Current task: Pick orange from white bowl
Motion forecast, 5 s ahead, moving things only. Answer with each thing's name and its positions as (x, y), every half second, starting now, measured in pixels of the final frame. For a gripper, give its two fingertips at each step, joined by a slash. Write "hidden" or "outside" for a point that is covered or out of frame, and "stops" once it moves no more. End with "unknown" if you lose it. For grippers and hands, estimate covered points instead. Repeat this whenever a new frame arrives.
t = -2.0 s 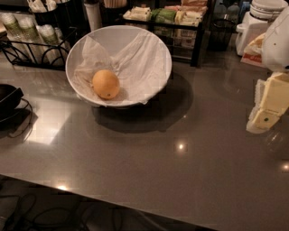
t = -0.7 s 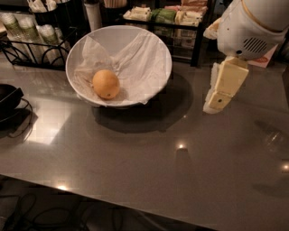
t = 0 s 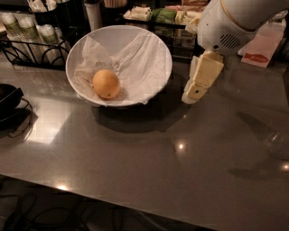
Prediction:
robot gripper: (187, 100)/(186, 28) (175, 94)/(176, 24) (163, 92)/(166, 25) (144, 92)/(148, 31) (136, 91)/(141, 33) (126, 89)/(131, 34) (117, 88)/(121, 36) (117, 89)/(122, 37) (112, 93)/(116, 41) (107, 95)/(112, 45) (105, 95)/(109, 48)

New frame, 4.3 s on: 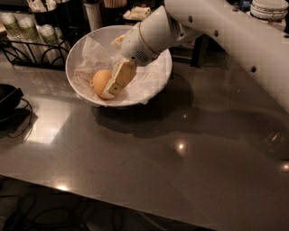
robot gripper: (107, 95)/(112, 44) (105, 95)/(110, 47) (103, 95)/(108, 49) (103, 94)/(106, 53) (104, 93)/(107, 57) (104, 93)/(107, 60) (105, 95)/(107, 63) (104, 97)/(107, 67) (103, 99)/(104, 71) (102, 99)/(104, 73) (101, 97)/(104, 74)

